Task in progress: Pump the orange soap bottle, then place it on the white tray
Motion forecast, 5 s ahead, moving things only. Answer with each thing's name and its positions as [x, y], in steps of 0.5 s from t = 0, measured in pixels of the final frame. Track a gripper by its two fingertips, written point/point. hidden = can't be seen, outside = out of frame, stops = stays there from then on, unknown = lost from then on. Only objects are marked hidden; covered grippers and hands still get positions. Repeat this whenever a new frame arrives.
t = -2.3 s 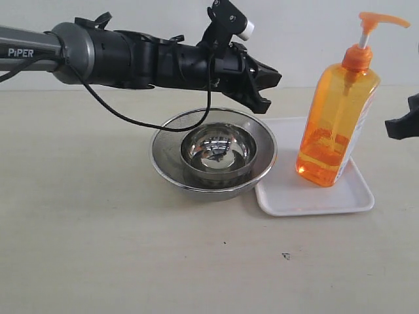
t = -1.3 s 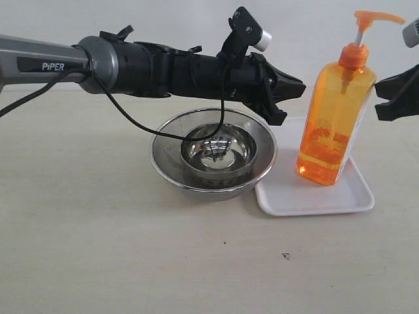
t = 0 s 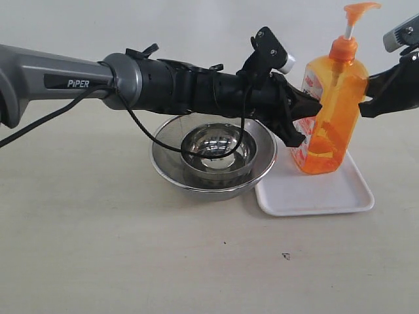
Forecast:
robot's left gripper: [318, 103]/[319, 105] [312, 101]/[314, 103] [293, 64]/[294, 66] [223, 30]/[225, 32] [160, 107]/[162, 109] [157, 118]/[159, 120] stops
robot's right gripper: [357, 84]/[357, 84] [357, 90]/[357, 90] [391, 73]/[391, 73] [411, 69]/[411, 69] [400, 109]/[400, 109] [392, 111]/[392, 111] [414, 80]/[414, 80] outside outside outside outside

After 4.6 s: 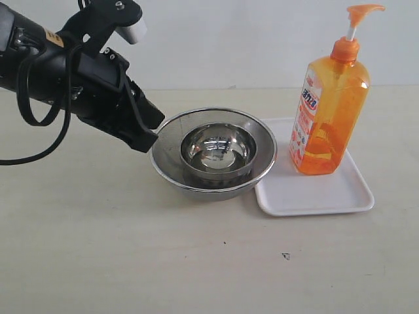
robot's left gripper: [157, 116]/[160, 118] [157, 116]/[160, 118] [158, 115]/[160, 117] [158, 115]/[160, 117] [157, 96]/[159, 98] outside outside outside outside outside outside

